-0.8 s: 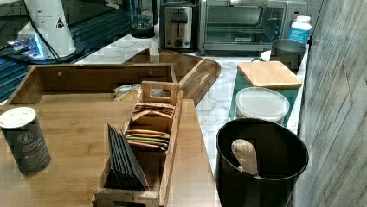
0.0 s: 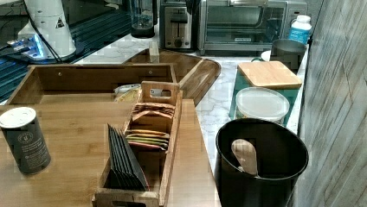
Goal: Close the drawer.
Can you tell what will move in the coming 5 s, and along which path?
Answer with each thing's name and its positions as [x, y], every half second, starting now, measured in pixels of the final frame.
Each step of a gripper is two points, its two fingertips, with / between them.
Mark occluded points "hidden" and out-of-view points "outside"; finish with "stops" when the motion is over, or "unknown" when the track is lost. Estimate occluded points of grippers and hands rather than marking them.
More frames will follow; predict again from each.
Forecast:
wooden drawer: [95, 90] [95, 90] [95, 90] [95, 90] [95, 91] [95, 91] [95, 92] [91, 99] [84, 110] hidden hidden
black robot gripper: [189, 14]/[192, 12] [188, 27]/[190, 25] [173, 37]/[175, 36] [154, 48]/[157, 46] [139, 56]/[141, 54] [126, 62]/[130, 60] [114, 67]/[118, 66] [107, 77]/[111, 76] [103, 89]/[107, 87] [101, 95]/[105, 94] [100, 102]/[104, 101]

